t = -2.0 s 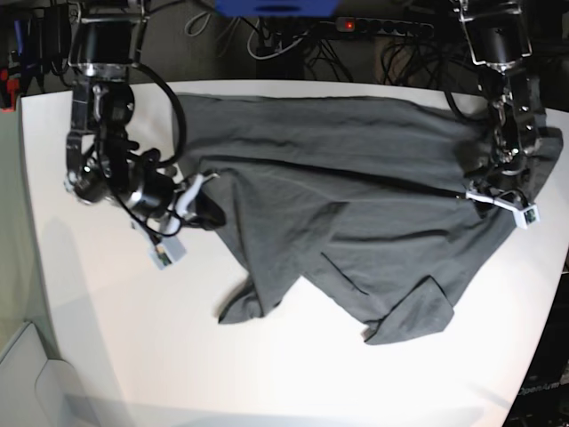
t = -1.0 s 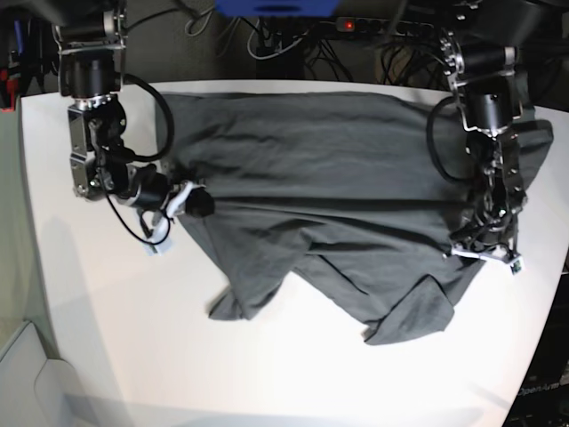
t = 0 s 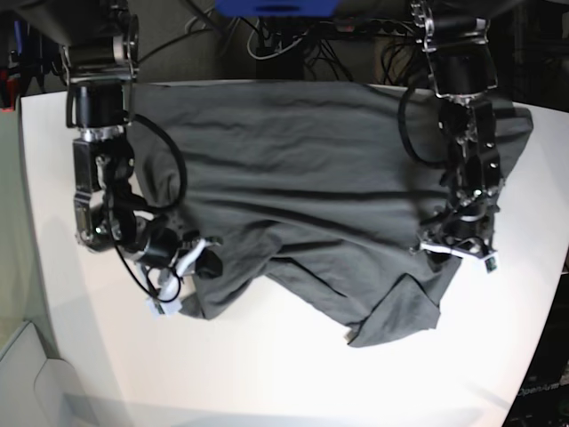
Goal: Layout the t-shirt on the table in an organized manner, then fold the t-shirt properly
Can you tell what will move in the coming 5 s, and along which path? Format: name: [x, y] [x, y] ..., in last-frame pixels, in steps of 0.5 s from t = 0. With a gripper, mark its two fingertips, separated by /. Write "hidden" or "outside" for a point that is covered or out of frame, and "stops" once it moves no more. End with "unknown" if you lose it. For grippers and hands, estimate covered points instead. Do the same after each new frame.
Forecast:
dark grey t-shirt: [332, 189] [331, 189] [347, 197] [347, 197] [333, 205] [333, 207] [325, 219] [295, 222] [288, 222] [280, 224] [272, 231]
robot's left gripper: [459, 259]/[437, 270] [385, 273]/[362, 280] [453, 259]/[431, 266] [451, 258]/[428, 265] [433, 258]/[410, 264] [433, 271]/[408, 276] [453, 263]/[427, 268] [461, 257]/[435, 263] [462, 286]/[436, 292] [444, 266]/[422, 274] [470, 212]/[447, 218]
robot's right gripper: [216, 267]/[215, 267] [207, 254]/[205, 254] [213, 257]/[212, 257] [222, 239]/[221, 239] [172, 263]/[171, 263] [239, 185]/[238, 186] [193, 227]/[192, 227] [185, 235]/[184, 235] [231, 170]/[230, 171] [208, 214]/[207, 214] [193, 258]/[192, 259]

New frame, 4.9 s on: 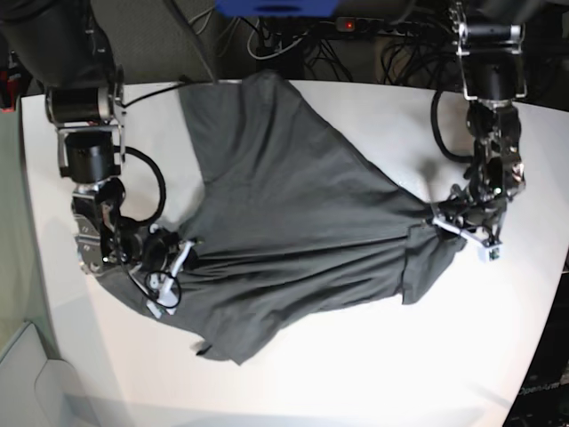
dark grey t-shirt: [271, 231] [274, 228] [276, 227] [277, 227] [276, 222] [277, 224] [301, 225] [324, 226] [338, 227] [338, 227] [381, 216]
robot's left gripper: [465, 228]/[443, 235] [447, 186]/[421, 189] [440, 219]/[411, 220] [392, 282]/[366, 289] [351, 273]/[350, 273] [382, 256]/[381, 256] [431, 218]/[430, 218] [451, 196]/[451, 196] [393, 271]/[393, 271] [414, 265]/[414, 265] [512, 220]/[512, 220]
robot's right gripper: [193, 253]/[192, 253] [226, 272]/[225, 273] [259, 280]/[258, 281] [249, 196]/[248, 197] [291, 141]/[289, 142] [251, 142]/[250, 142] [224, 193]/[223, 194] [274, 231]/[273, 231] [259, 187]/[258, 188] [263, 168]/[262, 169] [262, 168]/[261, 169]

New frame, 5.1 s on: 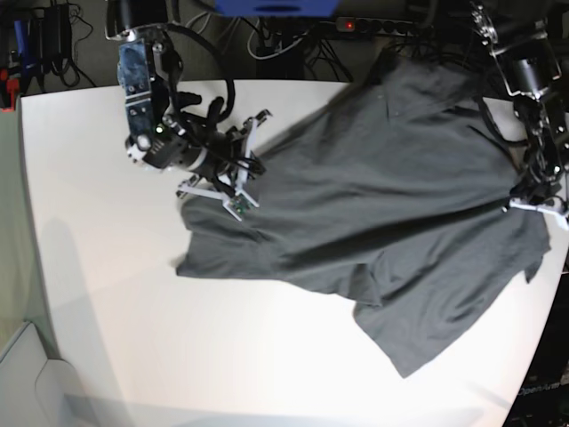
dark grey t-shirt: [391, 213] [396, 213] [396, 213] [396, 213] [398, 213] [403, 213] [406, 212] [405, 210] stops
robot's left gripper: [529, 206]/[529, 206] [505, 236]/[505, 236] [443, 255]/[443, 256] [468, 249]/[468, 249] [475, 236]/[474, 236] [470, 222]/[470, 222] [468, 200]/[468, 200] [441, 196]/[441, 196] [485, 226]/[485, 226] [489, 213]/[489, 213] [489, 213]/[489, 213]
robot's right gripper: [262, 167]/[261, 168] [269, 154]/[268, 155] [275, 133]/[260, 146] [309, 130]/[285, 149] [287, 131]/[262, 144] [309, 147]/[285, 157] [291, 244]/[290, 245] [372, 270]/[371, 271] [291, 244]/[278, 252] [243, 219]/[220, 231] [233, 218]/[210, 227]

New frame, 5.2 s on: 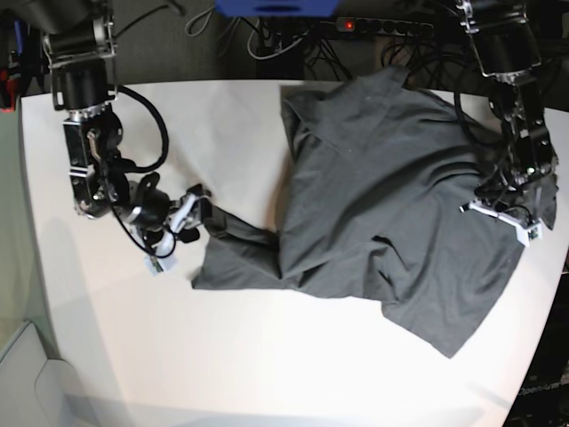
dark grey t-shirt: [405, 206] [405, 206] [396, 209] [371, 216] [385, 214] [397, 209] [398, 209] [398, 209] [397, 209] [370, 213] [331, 217]
robot's left gripper: [490, 213]/[490, 213] [490, 212]/[490, 212] [492, 212]/[492, 212] [500, 208]/[499, 209] [497, 208]/[497, 208] [496, 198]/[496, 198] [499, 201]/[499, 201] [498, 202]/[497, 202] [498, 202]/[497, 202] [501, 207]/[501, 207] [499, 214]/[499, 214]
robot's right gripper: [227, 224]/[203, 234] [239, 221]/[217, 228] [240, 223]/[238, 224] [197, 319]/[195, 320] [367, 296]/[365, 299] [419, 242]/[404, 268] [356, 226]/[338, 251] [309, 204]/[290, 221] [315, 189]/[308, 196] [241, 243]/[239, 245] [118, 211]/[116, 212]

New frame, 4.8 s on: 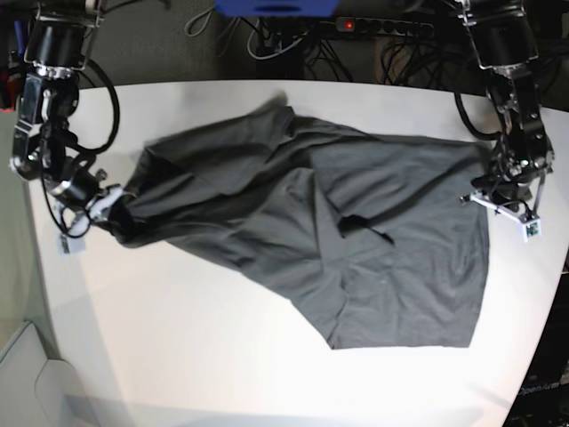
dark grey t-shirt: [338, 218] [320, 216] [320, 216] [320, 216] [320, 216] [320, 216] [317, 214] [305, 220] [304, 223] [320, 219] [332, 218]
robot's left gripper: [498, 208]/[498, 209] [494, 214]/[494, 214] [490, 253]/[490, 253] [446, 218]/[445, 218] [447, 221]/[447, 221] [447, 221]/[447, 221] [457, 218]/[456, 218] [461, 211]/[461, 211] [472, 202]/[471, 202] [506, 214]/[506, 215] [481, 249]/[481, 249]
robot's right gripper: [138, 235]/[136, 235] [129, 199]/[114, 199] [139, 230]/[112, 238] [256, 201]/[233, 217] [293, 193]/[270, 209] [297, 182]/[275, 196] [286, 223]/[285, 224] [230, 329]/[229, 329] [187, 384]/[175, 383] [197, 287]/[169, 293] [213, 202]/[186, 211]

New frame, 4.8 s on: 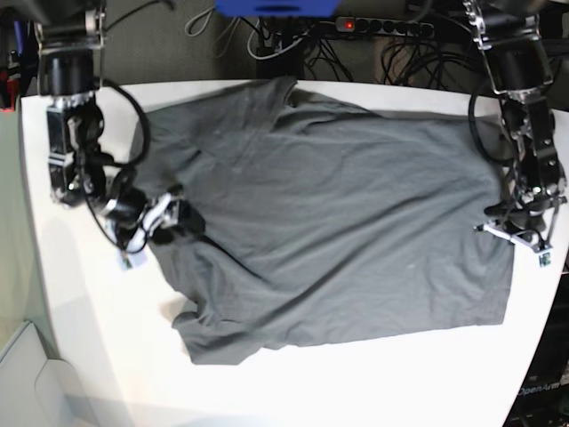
dark grey t-shirt: [325, 218] [342, 218] [356, 216] [345, 215] [347, 246] [345, 246] [343, 245] [337, 238] [330, 230] [325, 224] [327, 224]
robot's left gripper: [513, 240]/[513, 240] [444, 254]/[444, 254] [457, 244]/[456, 244] [485, 237]/[485, 237] [432, 285]/[432, 285] [421, 283]/[421, 283] [414, 277]/[414, 277] [393, 233]/[393, 233] [429, 218]/[428, 218] [439, 238]/[438, 238] [411, 257]/[410, 257]
robot's right gripper: [203, 232]/[176, 241] [239, 190]/[231, 193] [283, 163]/[281, 164] [244, 194]/[242, 196] [210, 270]/[207, 271] [222, 229]/[202, 239] [214, 201]/[191, 215] [216, 183]/[210, 185] [229, 173]/[225, 174] [223, 103]/[219, 106] [208, 194]/[204, 197]

